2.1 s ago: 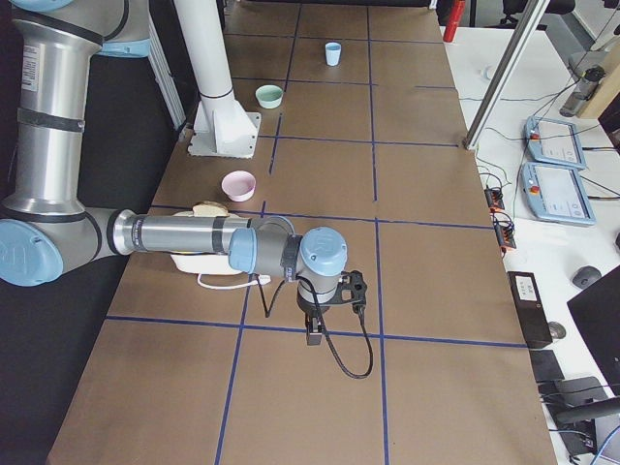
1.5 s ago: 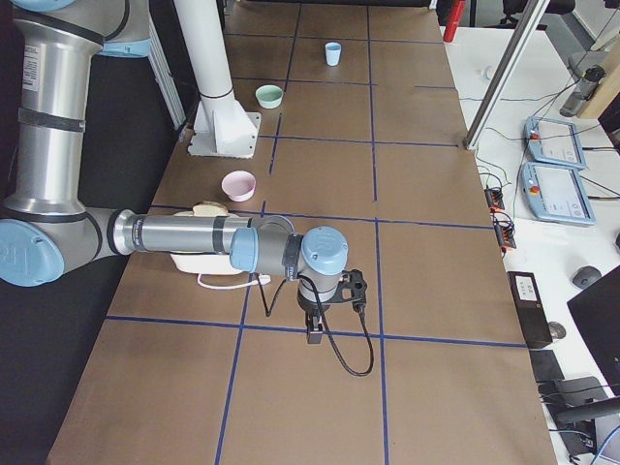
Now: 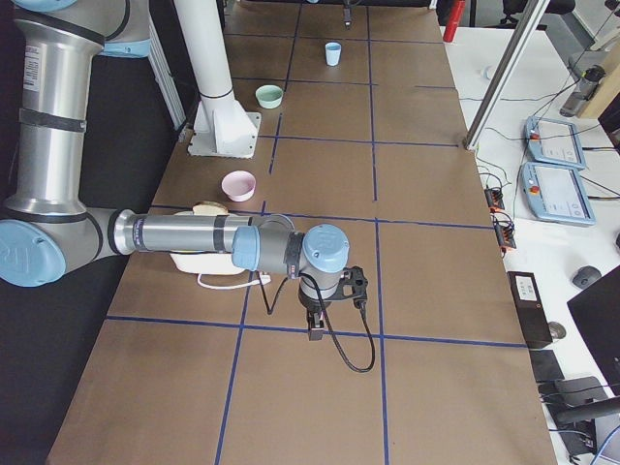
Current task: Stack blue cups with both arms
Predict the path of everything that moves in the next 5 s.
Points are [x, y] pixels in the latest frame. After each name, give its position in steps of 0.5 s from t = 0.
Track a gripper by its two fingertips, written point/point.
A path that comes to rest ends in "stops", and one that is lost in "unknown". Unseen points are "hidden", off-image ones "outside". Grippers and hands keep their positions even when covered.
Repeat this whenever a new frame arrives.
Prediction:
light blue cup: [332, 54] [332, 54] [332, 54] [332, 54] [332, 55] [338, 57] [337, 77] [334, 103] [331, 123] [331, 127] [330, 130]
right gripper: [348, 27]/[348, 23] [341, 36]/[341, 32] [334, 46]/[334, 42] [332, 48]/[332, 45] [332, 49]/[332, 46] [338, 51]/[338, 48] [337, 71]/[337, 68] [334, 96]/[334, 93] [332, 116]/[332, 113] [333, 120]/[333, 115] [336, 110]/[336, 104]

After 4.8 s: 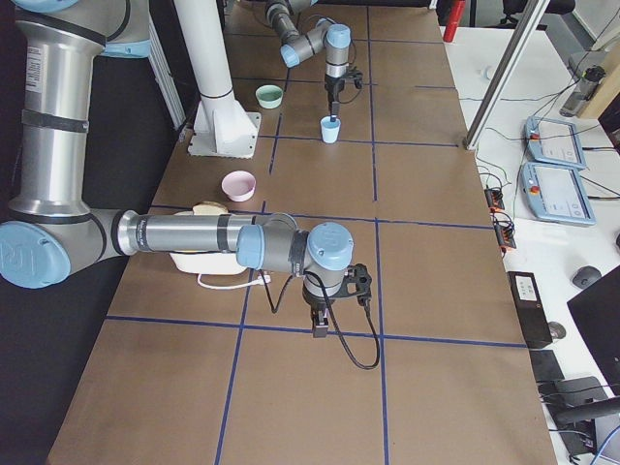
light blue cup: hidden hidden hidden [332, 262] [332, 262] [332, 262] [332, 262] [333, 260] [334, 256] [354, 199] [354, 157]
left gripper: [320, 337]/[321, 330] [328, 331]/[328, 324] [339, 317]/[339, 310] [347, 305]/[347, 296] [343, 298]/[343, 287] [340, 291]/[339, 278] [335, 290]/[335, 276] [334, 285]/[333, 272] [337, 272]/[336, 265] [356, 211]/[355, 204] [353, 167]/[353, 162]
right gripper: [333, 122]/[333, 116] [341, 84]/[341, 79] outside outside outside outside outside outside outside outside outside

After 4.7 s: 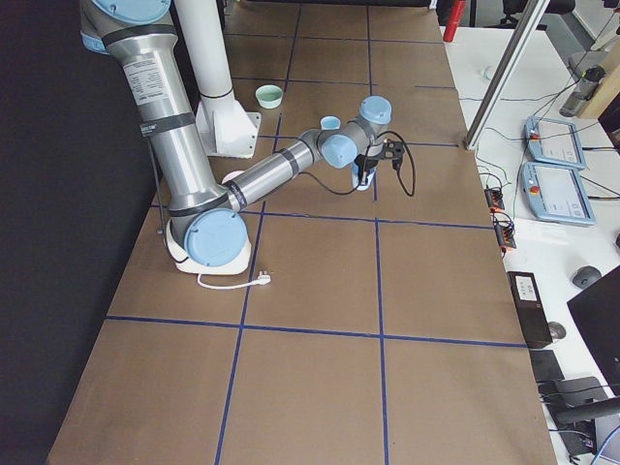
light blue cup: [362, 175] [348, 145] [333, 115] [330, 115] [330, 123] stops
left gripper: [363, 186]/[362, 180] [346, 154]/[346, 150] [328, 122]/[330, 119] [324, 118]/[328, 115] [323, 121]/[329, 118] [337, 150]/[343, 147] [361, 199]/[367, 196] [370, 244]/[375, 240] [350, 281]/[354, 276] [331, 318]/[333, 312] [318, 343]/[319, 336]

